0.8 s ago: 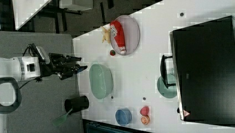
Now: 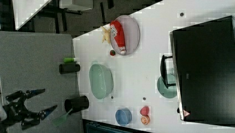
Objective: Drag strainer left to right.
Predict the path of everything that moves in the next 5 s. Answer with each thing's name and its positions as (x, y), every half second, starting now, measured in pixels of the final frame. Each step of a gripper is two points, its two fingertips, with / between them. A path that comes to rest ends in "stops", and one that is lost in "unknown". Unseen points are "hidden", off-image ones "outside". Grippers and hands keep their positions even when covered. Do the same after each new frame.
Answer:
green oval strainer: (101, 81) (101, 81) (101, 81) (101, 81) (102, 80) (103, 80) (104, 79) (110, 77) (118, 76) (127, 76) (138, 75)
robot gripper: (45, 90)/(57, 106) (61, 86)/(70, 101) (77, 83)/(83, 96) (93, 79)/(96, 92) (98, 78)/(100, 90) (103, 76)/(105, 88) (108, 74)/(109, 86) (114, 73)/(116, 85) (122, 71)/(124, 85) (133, 71)/(134, 84) (144, 70)/(145, 84)

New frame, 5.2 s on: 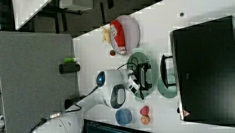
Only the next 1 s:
robot gripper: (149, 69)/(150, 85) (123, 72)/(128, 87) (98, 74)/(106, 90)

